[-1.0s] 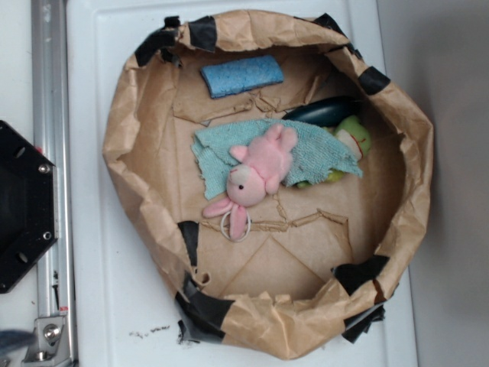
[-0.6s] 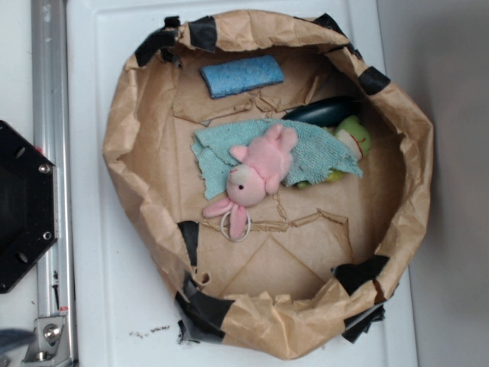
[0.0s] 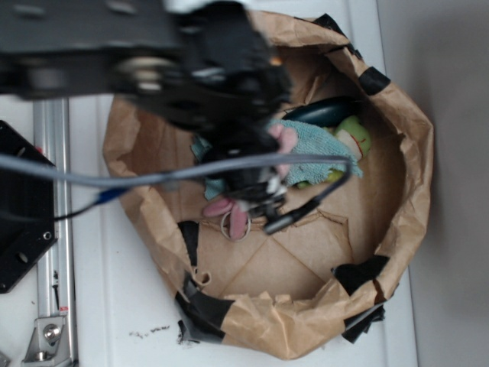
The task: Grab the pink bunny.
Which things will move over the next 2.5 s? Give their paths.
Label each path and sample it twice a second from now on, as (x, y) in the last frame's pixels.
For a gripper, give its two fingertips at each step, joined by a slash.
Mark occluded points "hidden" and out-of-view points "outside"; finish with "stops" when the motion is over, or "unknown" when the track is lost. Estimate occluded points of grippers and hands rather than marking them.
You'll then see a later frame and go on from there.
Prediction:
pink plush bunny: (256, 176) (256, 176) (257, 175) (259, 171) (259, 159) (250, 151)
teal cloth: (275, 155) (275, 155) (276, 155) (279, 153) (273, 152) (248, 162)
robot's right gripper: (214, 109)/(248, 186) (249, 106)/(283, 177) (232, 143)/(254, 207) (243, 158)/(259, 207) (247, 152)/(262, 201) (217, 155)/(219, 218)

